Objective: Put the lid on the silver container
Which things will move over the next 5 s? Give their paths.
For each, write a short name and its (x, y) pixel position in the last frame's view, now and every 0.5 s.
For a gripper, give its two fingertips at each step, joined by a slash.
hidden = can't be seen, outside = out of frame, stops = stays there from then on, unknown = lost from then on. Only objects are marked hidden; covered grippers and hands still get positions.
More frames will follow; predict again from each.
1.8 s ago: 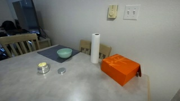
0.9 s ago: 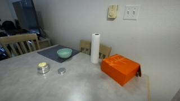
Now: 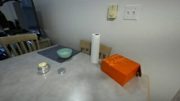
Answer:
gripper: (9, 33)/(1, 24) (19, 39)/(14, 31) (33, 45)/(29, 36) (36, 45)/(32, 37) (41, 64)/(39, 56) (45, 67)/(43, 60) (56, 71)/(53, 64) (60, 70)/(57, 64) (63, 72)/(60, 65) (64, 74)/(62, 67) (64, 74)/(63, 69)

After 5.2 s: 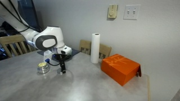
round silver lid: (61, 71) (60, 71) (58, 71) (57, 71) (59, 70) stops
gripper: (64, 73)/(63, 69) (63, 71)/(63, 70) (61, 73)/(60, 69) (55, 76)/(55, 69) (54, 74)/(54, 70) (53, 76)/(53, 69) (55, 74)/(55, 68) (55, 73)/(55, 67) (56, 72)/(55, 66) (59, 72)/(57, 66) (58, 73)/(56, 67)

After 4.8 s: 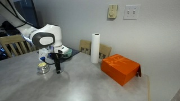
round silver lid: (59, 70) (59, 70) (59, 70) (59, 70) (59, 70) (56, 66) (50, 60) (44, 59) (41, 61) (40, 63) (41, 65)
gripper: (59, 73)/(57, 67) (59, 74)/(57, 68) (59, 74)/(57, 68) (60, 74)/(58, 69) (59, 74)/(58, 70) (56, 69)/(54, 66) (52, 61)/(51, 59) (44, 61)/(43, 58) (41, 63)/(40, 61) (40, 65)/(39, 62) (41, 66)/(39, 63)

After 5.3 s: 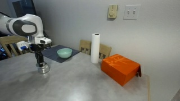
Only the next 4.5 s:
round silver lid: (41, 65) (42, 64) (43, 64) (43, 64) (42, 65) (42, 65) (44, 65) stops
gripper: (41, 66)/(39, 63) (43, 65)/(41, 62) (44, 66)/(42, 63) (43, 66)/(41, 63) (42, 67)/(40, 63) (42, 67)/(40, 63) (45, 67)/(43, 64) (46, 68)/(43, 64) (46, 68)/(43, 64) (46, 62)/(43, 59)

